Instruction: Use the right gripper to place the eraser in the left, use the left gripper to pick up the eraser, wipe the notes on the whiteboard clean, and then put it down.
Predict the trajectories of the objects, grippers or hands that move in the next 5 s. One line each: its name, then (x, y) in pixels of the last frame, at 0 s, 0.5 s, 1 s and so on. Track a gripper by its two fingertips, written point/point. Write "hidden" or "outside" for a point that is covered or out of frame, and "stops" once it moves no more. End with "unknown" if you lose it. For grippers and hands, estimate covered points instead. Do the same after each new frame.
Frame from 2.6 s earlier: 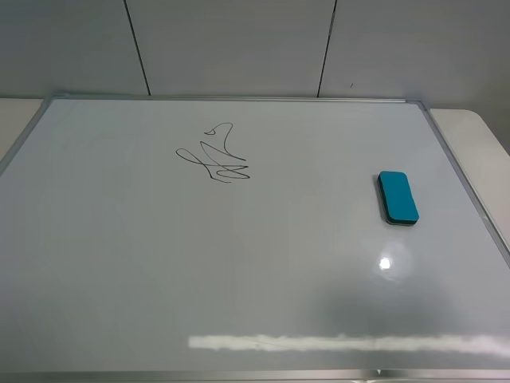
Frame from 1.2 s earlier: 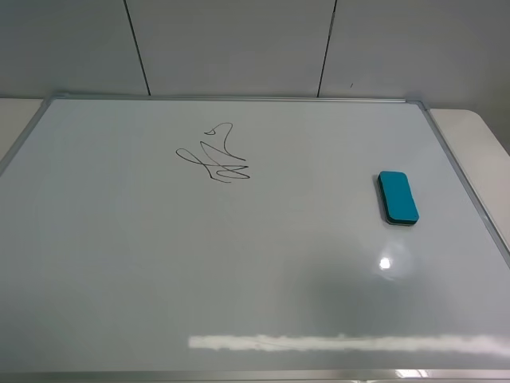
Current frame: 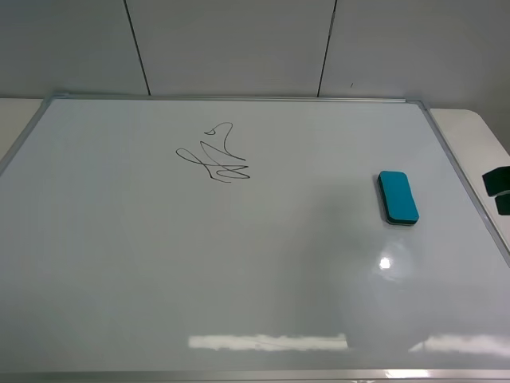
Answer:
teal whiteboard eraser: (398, 198) (398, 198) (398, 198) (398, 198) (398, 198) (398, 198) (386, 202) (314, 224) (241, 241) (198, 239) (160, 234)
right gripper: (499, 212)/(502, 214) (464, 200)/(467, 202) (428, 168)/(431, 170) (409, 182)/(413, 184) (396, 191)/(400, 192) (394, 191)/(398, 193) (383, 195)/(387, 196) (310, 217)/(315, 217) (239, 234)/(244, 234) (197, 232)/(202, 232) (160, 228)/(165, 228)

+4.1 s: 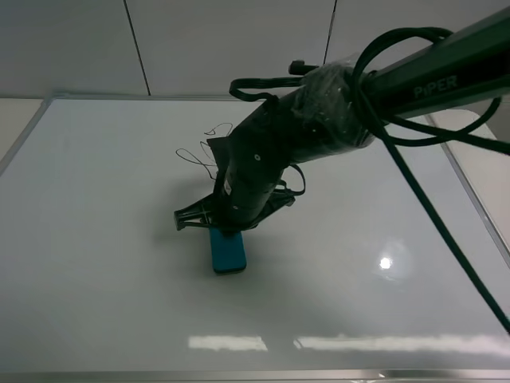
teal whiteboard eraser: (227, 242) (189, 237) (151, 233) (121, 230) stops
right gripper: (225, 235)/(229, 235) (188, 231)/(193, 231) (151, 227)/(156, 227) (120, 218)/(126, 218) (111, 191)/(130, 188) (95, 168)/(174, 150) (125, 150)/(201, 121) (202, 38)/(287, 17) outside outside outside

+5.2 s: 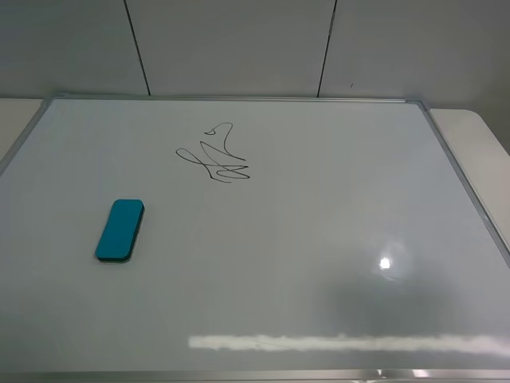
left gripper: outside outside outside outside outside outside outside outside outside (0, 231)/(14, 230) (0, 218)/(26, 217)

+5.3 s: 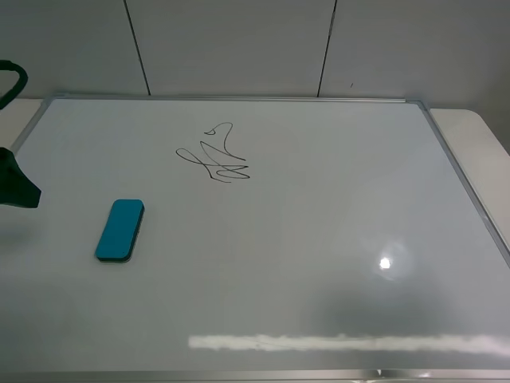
teal whiteboard eraser: (120, 231) (120, 231) (120, 231) (120, 231) (120, 231) (120, 231) (120, 231) (137, 223) (156, 215) (174, 208) (221, 194)
left gripper: (0, 207)/(37, 206) (6, 218)/(78, 217) (35, 217)/(112, 218) (65, 219)/(136, 222) (79, 228)/(148, 233) (86, 233)/(153, 238) (103, 235)/(138, 237) (122, 225)/(152, 230) (141, 215)/(168, 222) (160, 205)/(185, 214) (206, 191)/(230, 202)

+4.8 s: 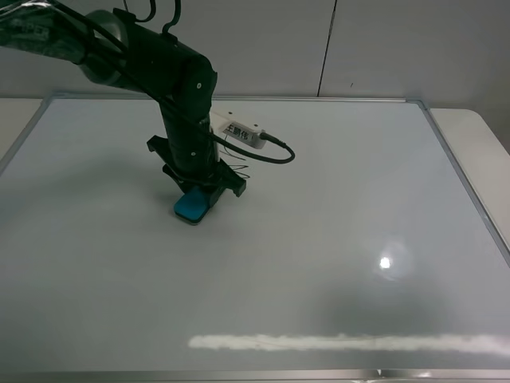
teal whiteboard eraser: (202, 199) (241, 189) (226, 176) (175, 148) (176, 148) (239, 167) (208, 151) (180, 137) (206, 144) (242, 156) (208, 136)
left gripper: (187, 195)/(211, 206) (227, 186)/(249, 198) (211, 172)/(233, 184) (164, 146)/(183, 153) (165, 145)/(184, 154) (226, 163)/(246, 175) (196, 149)/(215, 158) (168, 135)/(187, 142) (194, 142)/(213, 152) (229, 152)/(248, 163) (196, 133)/(215, 140)

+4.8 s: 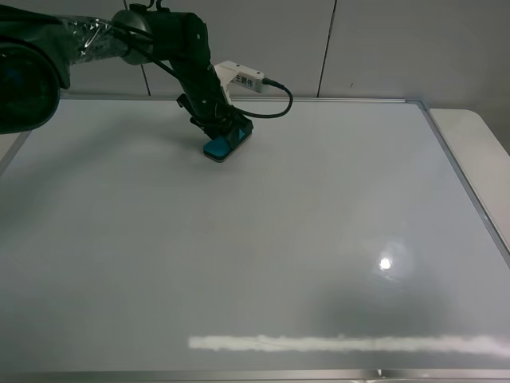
teal whiteboard eraser: (228, 143) (182, 127) (221, 137) (247, 144) (243, 139) (238, 135) (237, 132) (221, 127) (207, 120) (241, 131) (226, 124)
left gripper: (215, 140)/(234, 148) (170, 125)/(190, 131) (208, 135)/(227, 143) (234, 141)/(253, 151) (230, 137)/(248, 147) (226, 132)/(244, 142) (225, 130)/(243, 139) (209, 124)/(228, 132) (195, 118)/(214, 126) (229, 127)/(246, 137) (215, 121)/(233, 130)

